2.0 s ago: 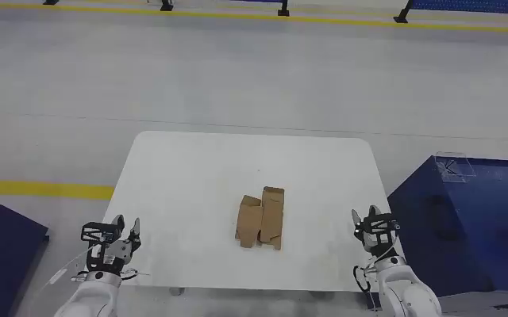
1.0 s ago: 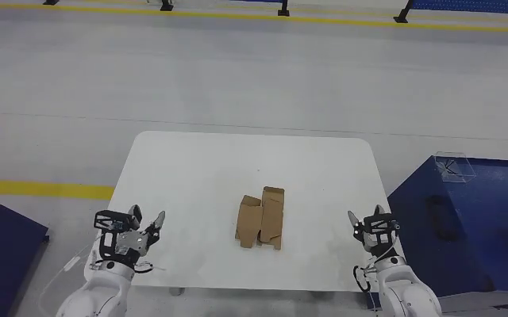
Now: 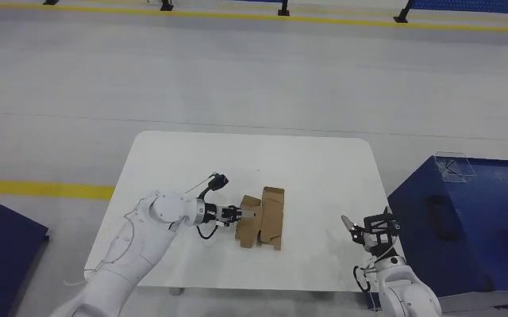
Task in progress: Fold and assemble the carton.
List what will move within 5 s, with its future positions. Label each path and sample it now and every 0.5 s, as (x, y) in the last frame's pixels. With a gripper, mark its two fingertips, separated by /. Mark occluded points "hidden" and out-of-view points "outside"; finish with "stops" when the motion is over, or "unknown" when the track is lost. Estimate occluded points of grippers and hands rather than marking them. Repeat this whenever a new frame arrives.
brown cardboard carton: (261, 220) (264, 220) (279, 212) (274, 210) (272, 208) (273, 207) (275, 210) (280, 213) (286, 198) (285, 189) (279, 193)
robot's left gripper: (232, 219)/(256, 214) (247, 219)/(258, 216) (264, 209)/(265, 209) (256, 208)/(256, 208) (256, 208)/(256, 208) (257, 207)/(257, 207) (259, 212)/(259, 212) (228, 199)/(225, 188) (207, 205)/(202, 185) stops
robot's right gripper: (339, 218)/(386, 209) (339, 218)/(386, 209) (339, 218)/(386, 209) (339, 218)/(386, 209) (333, 215)/(372, 205) (310, 201)/(306, 226) (295, 202)/(287, 213) (294, 209)/(294, 210) (295, 207)/(295, 208) (304, 193)/(303, 192) (304, 203)/(303, 202)

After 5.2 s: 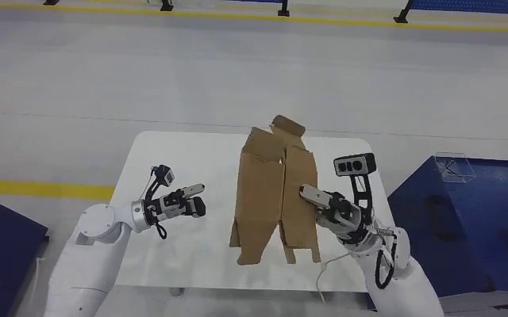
brown cardboard carton: (276, 194) (320, 179) (331, 169) (355, 157) (335, 167) (326, 170) (367, 143) (327, 177) (275, 208) (268, 207) (266, 206)
robot's right gripper: (299, 188)/(298, 188) (313, 195)/(313, 196) (317, 190)/(317, 191) (354, 163)/(353, 163) (342, 201)/(342, 201) (327, 191)/(326, 190) (360, 165)/(360, 164) (332, 182)/(333, 181) (285, 213)/(285, 213) (306, 215)/(306, 215) (297, 216)/(297, 215)

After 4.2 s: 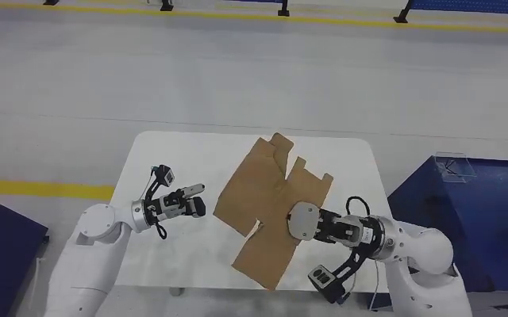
brown cardboard carton: (270, 208) (267, 207) (265, 206) (262, 204) (274, 200) (275, 210) (272, 211) (274, 199) (261, 193) (259, 198) (250, 220)
robot's left gripper: (207, 205)/(202, 185) (207, 205)/(202, 185) (207, 205)/(202, 185) (207, 205)/(202, 185) (207, 205)/(202, 185) (207, 205)/(202, 185) (207, 205)/(202, 185) (207, 205)/(202, 185) (207, 205)/(202, 185) (203, 204)/(195, 181) (207, 214)/(184, 188)
robot's right gripper: (285, 216)/(285, 217) (323, 210)/(324, 209) (278, 211)/(278, 211) (278, 208)/(278, 208) (287, 183)/(286, 184) (276, 235)/(276, 236) (279, 224)/(279, 225) (318, 181)/(317, 182) (279, 189)/(279, 189) (280, 188)/(279, 188) (261, 218)/(261, 218)

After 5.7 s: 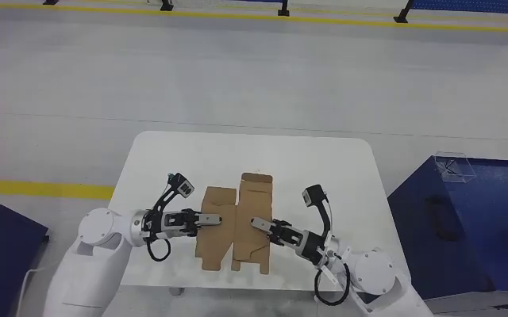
brown cardboard carton: (237, 226) (235, 223) (239, 243) (241, 243) (267, 213) (266, 214) (265, 218) (270, 220) (274, 210) (278, 203) (279, 203)
robot's left gripper: (223, 221)/(222, 219) (222, 218)/(221, 218) (224, 239)/(224, 239) (227, 239)/(225, 238) (213, 226)/(199, 210) (214, 201)/(224, 238) (243, 231)/(259, 293) (259, 231)/(277, 294) (247, 221)/(269, 278) (235, 208)/(261, 264) (206, 180)/(253, 231)
robot's right gripper: (250, 220)/(250, 220) (265, 205)/(262, 217) (275, 190)/(262, 218) (259, 205)/(259, 206) (283, 186)/(283, 186) (280, 187)/(280, 187) (273, 190)/(273, 191) (262, 197)/(262, 197) (276, 182)/(276, 182) (289, 168)/(288, 168) (286, 164)/(286, 165)

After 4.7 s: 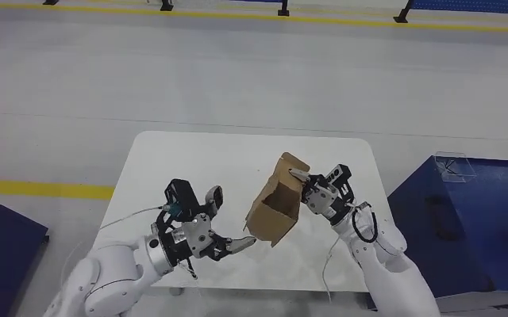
brown cardboard carton: (278, 203) (280, 202) (281, 204) (277, 210) (276, 212) (278, 211) (275, 207) (271, 202) (281, 222) (291, 235) (294, 239)
robot's left gripper: (225, 191)/(255, 244) (195, 182)/(247, 222) (205, 192)/(255, 226) (220, 189)/(269, 225) (247, 198)/(259, 207) (254, 204)/(255, 204) (242, 191)/(242, 192) (249, 195)/(250, 195) (270, 227)/(270, 227) (279, 244)/(278, 244) (283, 247)/(283, 247)
robot's right gripper: (288, 169)/(288, 169) (284, 165)/(284, 165) (287, 165)/(286, 166) (277, 177)/(276, 177) (276, 179)/(276, 180) (285, 169)/(265, 196) (317, 163)/(285, 203) (405, 160)/(338, 207) (396, 163)/(331, 207) (371, 194)/(323, 233) (336, 208)/(303, 245)

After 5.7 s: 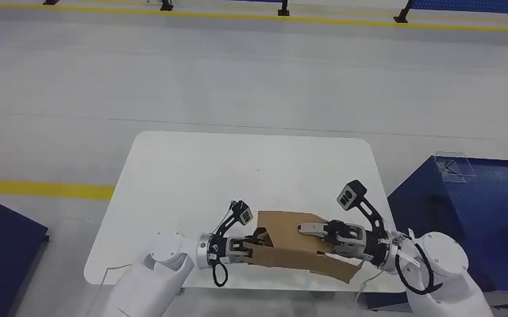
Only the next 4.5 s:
brown cardboard carton: (297, 243) (300, 231) (302, 217) (306, 223) (303, 231) (300, 237) (307, 228) (318, 226) (318, 236) (318, 239)
robot's left gripper: (284, 250)/(284, 249) (237, 215)/(238, 208) (201, 183)/(228, 220) (246, 205)/(262, 261) (263, 206)/(285, 249) (274, 220)/(293, 276) (256, 207)/(270, 270) (229, 209)/(252, 239) (245, 212)/(265, 234) (250, 210)/(271, 234)
robot's right gripper: (296, 228)/(296, 228) (305, 215)/(304, 216) (305, 211)/(304, 211) (304, 223)/(304, 223) (300, 232)/(300, 232) (295, 236)/(295, 235) (301, 223)/(301, 223) (334, 214)/(333, 214) (331, 229)/(330, 229) (331, 232)/(331, 232)

